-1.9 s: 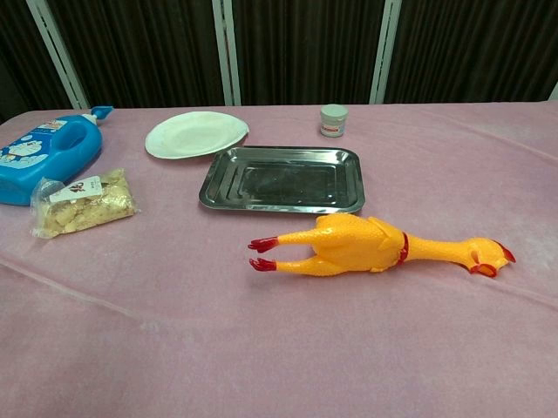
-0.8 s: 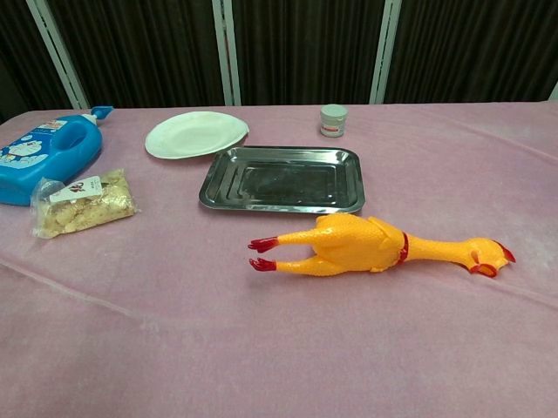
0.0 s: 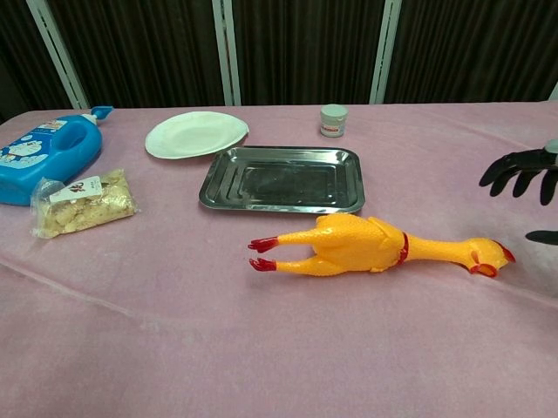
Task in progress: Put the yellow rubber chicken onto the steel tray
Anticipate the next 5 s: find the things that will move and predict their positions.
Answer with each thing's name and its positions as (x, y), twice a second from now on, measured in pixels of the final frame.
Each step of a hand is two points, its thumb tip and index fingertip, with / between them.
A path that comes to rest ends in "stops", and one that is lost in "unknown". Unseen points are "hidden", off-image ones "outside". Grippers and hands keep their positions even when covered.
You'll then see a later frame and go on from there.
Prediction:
yellow rubber chicken: (377, 247) (377, 247) (377, 247) (377, 249) (383, 246) (383, 224) (373, 191) (341, 173) (323, 171) stops
left robot hand: outside outside outside outside outside outside outside (186, 174)/(238, 67) (255, 192)/(296, 94) (258, 181)/(280, 131) (266, 173)/(284, 127)
right robot hand: (526, 236)/(480, 185) (483, 251)/(443, 209) (449, 261)/(418, 229) (431, 265)/(416, 239) (433, 261)/(425, 238) (437, 238)/(430, 212) (432, 207)/(425, 177) (399, 189)/(393, 158) (385, 189)/(379, 156) stops

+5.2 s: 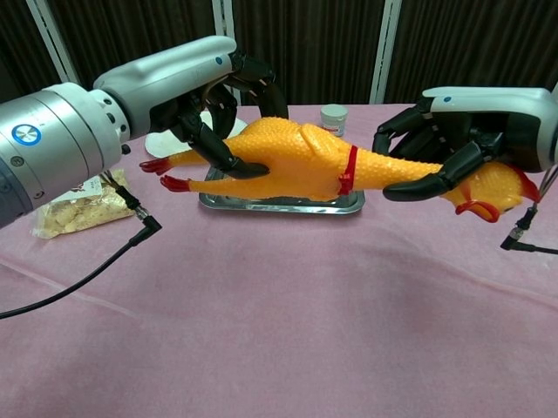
yellow rubber chicken: (324, 166) (324, 166) (326, 168) (320, 171) (322, 166) (327, 163) (324, 167) (319, 167) (325, 159) (350, 147) (354, 139)
left robot hand: (269, 170)/(285, 126) (264, 176)/(284, 116) (258, 189)/(289, 98) (270, 175)/(286, 130) (271, 166)/(285, 124) (270, 172)/(289, 89) (271, 179)/(285, 110) (274, 171)/(286, 126) (273, 156)/(288, 95) (245, 142)/(258, 43) (176, 121)/(169, 32)
right robot hand: (384, 192)/(379, 157) (385, 189)/(381, 155) (387, 189)/(383, 155) (380, 197)/(376, 161) (381, 194)/(378, 158) (386, 188)/(384, 152) (383, 191)/(380, 155) (377, 195)/(375, 156) (383, 192)/(381, 152) (409, 179)/(408, 141) (408, 164)/(409, 130)

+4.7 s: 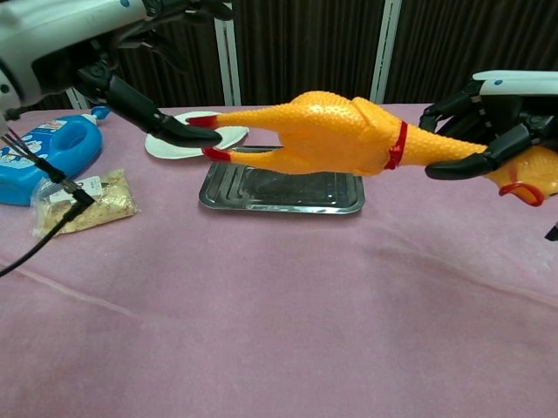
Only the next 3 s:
yellow rubber chicken: (368, 142) (342, 137) (299, 132) (297, 145) (306, 162) (310, 169) (310, 168)
left robot hand: (221, 139)/(232, 17) (138, 104)/(114, 45) (92, 116)/(107, 9) (92, 126)/(106, 29) (94, 123)/(106, 28) (68, 117)/(75, 20) outside
right robot hand: (426, 171)/(425, 133) (391, 159)/(395, 128) (337, 145)/(344, 124) (328, 158)/(337, 138) (332, 168)/(330, 141) (349, 151)/(342, 119) (447, 118)/(441, 76)

